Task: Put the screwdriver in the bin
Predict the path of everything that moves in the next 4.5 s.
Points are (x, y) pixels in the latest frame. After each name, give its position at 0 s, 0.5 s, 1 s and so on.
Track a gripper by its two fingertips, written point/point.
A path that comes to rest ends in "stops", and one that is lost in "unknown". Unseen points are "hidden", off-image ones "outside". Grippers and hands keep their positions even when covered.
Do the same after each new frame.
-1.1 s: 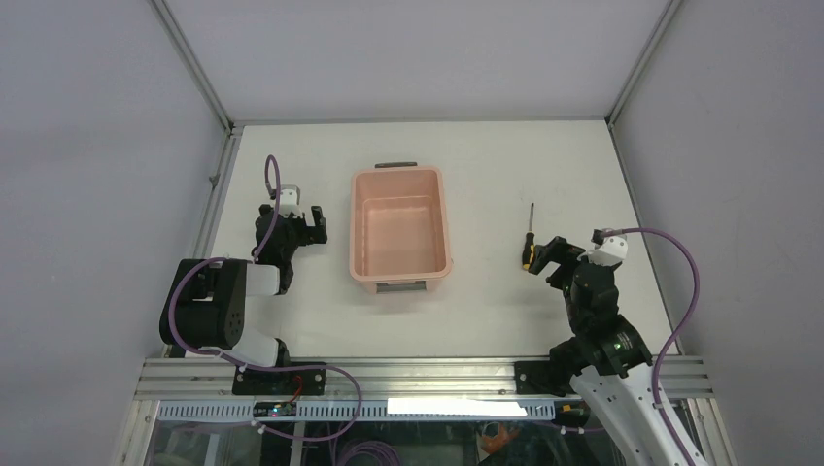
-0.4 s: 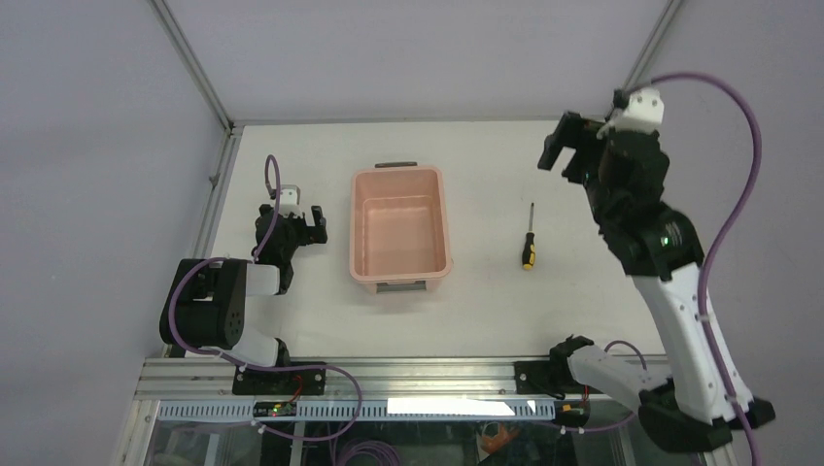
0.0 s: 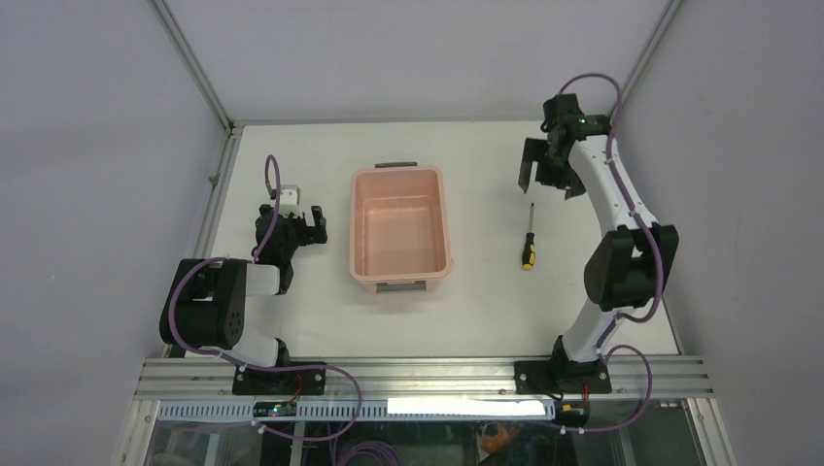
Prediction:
screwdriver with black and yellow handle: (529, 238) (527, 236) (533, 211) (506, 191) (414, 205) (405, 246) stops
robot's right gripper: (527, 190)/(565, 195) (523, 245)/(530, 246) (537, 207)/(542, 207) (485, 199)/(491, 200) (395, 215)/(401, 215) (407, 265)/(413, 264) (393, 249)/(420, 246) (401, 196)/(441, 186) (498, 229)/(537, 231) (501, 242)/(537, 249)

